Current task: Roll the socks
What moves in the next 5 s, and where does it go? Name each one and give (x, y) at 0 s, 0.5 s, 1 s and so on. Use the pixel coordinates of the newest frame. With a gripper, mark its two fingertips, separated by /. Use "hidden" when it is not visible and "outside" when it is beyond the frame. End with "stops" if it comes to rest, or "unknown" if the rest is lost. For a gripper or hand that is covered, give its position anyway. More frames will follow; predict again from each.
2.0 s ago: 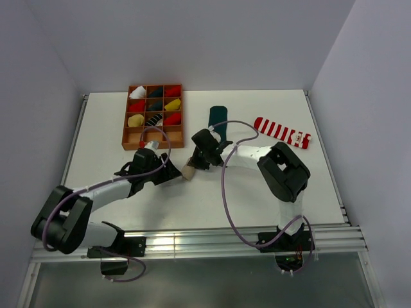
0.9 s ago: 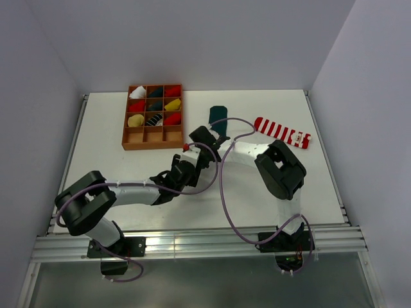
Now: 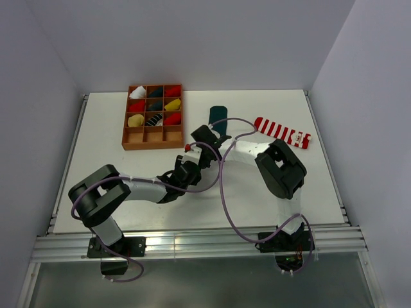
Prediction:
robot's left gripper: (185, 168)/(196, 171) (190, 170)/(191, 170) (189, 170)/(191, 171) (189, 170)/(191, 171) (189, 170)/(191, 171) (188, 170)/(190, 170) (175, 163)/(176, 163) (139, 124)/(141, 125) (127, 126)/(129, 127) (133, 131)/(135, 132) (135, 133)/(136, 134)
robot's right gripper: (190, 165)/(194, 166) (190, 165)/(193, 166) (189, 162)/(200, 167) (202, 143)/(216, 152) (241, 133)/(255, 145) (263, 141)/(279, 153) (261, 150)/(278, 159) (248, 157)/(265, 163) (244, 160)/(261, 165) stops

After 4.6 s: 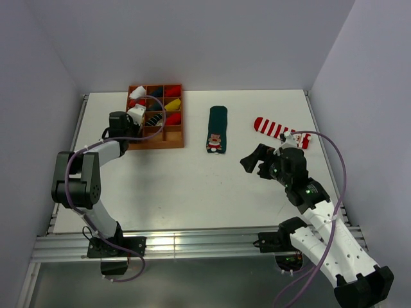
robot's left gripper: (133, 131)/(135, 132) (135, 134)/(137, 134) (135, 135)/(136, 136) (133, 139)/(135, 140) (132, 139)/(137, 141) (129, 137)/(138, 141) (128, 137)/(139, 141) (129, 123)/(135, 124) (130, 132)/(134, 132) (132, 133)/(137, 134) (123, 123)/(134, 122)

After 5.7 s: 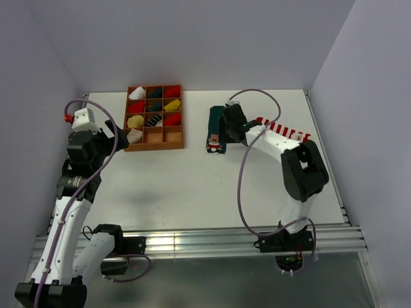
dark green bear sock: (217, 130) (203, 149) (193, 164) (193, 166) (202, 165) (208, 165) stops
robot's left gripper: (100, 139)/(123, 131) (107, 149)/(130, 142) (109, 152)/(132, 145) (109, 152)/(133, 145) (110, 152)/(133, 146) (111, 153)/(134, 146) (111, 153)/(134, 146) (111, 153)/(133, 146) (111, 153)/(133, 146) (111, 153)/(134, 146) (127, 154)/(147, 148)
robot's right gripper: (220, 139)/(230, 139) (210, 155)/(218, 154) (190, 167)/(199, 164) (199, 151)/(207, 149) (220, 153)/(227, 153) (206, 158)/(215, 155) (188, 187)/(195, 179) (189, 189)/(195, 181) (187, 187)/(193, 179) (190, 183)/(190, 183) (189, 182)/(189, 182)

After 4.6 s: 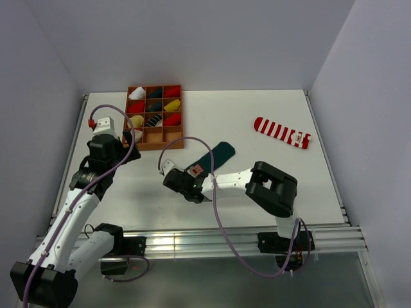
robot's left gripper: (113, 152)/(136, 146) (136, 157)/(155, 150) (158, 172)/(174, 165) (172, 175)/(176, 172) (178, 176)/(180, 175) (180, 177)/(182, 176) (178, 175)/(185, 172) (179, 176)/(185, 172) (180, 172)/(185, 169) (180, 172)/(184, 170) (184, 171)/(184, 171)

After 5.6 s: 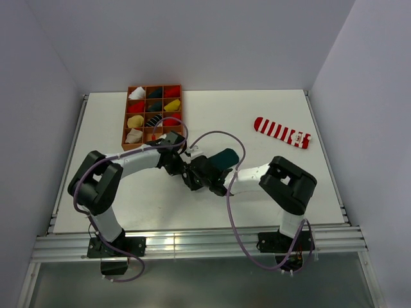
dark green bear sock: (211, 167) (205, 165) (202, 164) (202, 165) (202, 165) (203, 165) (204, 164) (205, 163) stops
robot's left gripper: (183, 172)/(183, 172) (180, 175)/(181, 174) (172, 181)/(178, 175) (176, 185)/(179, 183) (178, 183)/(181, 180) (179, 183)/(183, 180) (182, 179)/(185, 178) (185, 177)/(186, 176) stops
robot's right gripper: (187, 182)/(187, 182) (191, 184)/(191, 184) (190, 187)/(190, 187) (191, 187)/(191, 187) (191, 187)/(191, 187) (191, 187)/(191, 187) (191, 187)/(191, 187) (195, 181)/(199, 181) (196, 179)/(198, 178) (188, 183)/(190, 181) (193, 185)/(194, 184)

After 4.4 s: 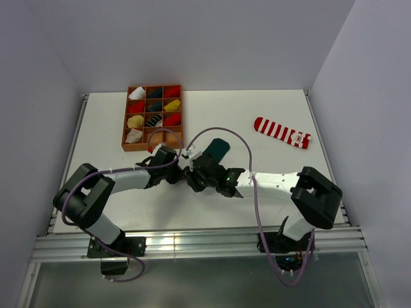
dark green bear sock: (207, 161) (207, 161) (207, 161) (207, 161) (204, 159) (202, 161) (199, 165) (198, 167) (199, 167) (203, 167) (203, 167)
robot's left gripper: (186, 176)/(186, 175) (186, 176)/(186, 175) (186, 176)/(186, 175) (185, 176)/(186, 175) (183, 174)/(184, 173) (174, 176)/(178, 173) (164, 181)/(173, 174) (166, 184)/(175, 177) (176, 178)/(176, 178) (179, 174)/(179, 174) (179, 174)/(179, 174)
robot's right gripper: (189, 182)/(191, 180) (193, 185)/(194, 184) (193, 184)/(196, 182) (194, 184)/(197, 181) (193, 181)/(195, 178) (191, 181)/(191, 181) (185, 186)/(185, 186) (184, 187)/(184, 187) (184, 186)/(184, 186) (190, 183)/(196, 181) (182, 186)/(190, 181)

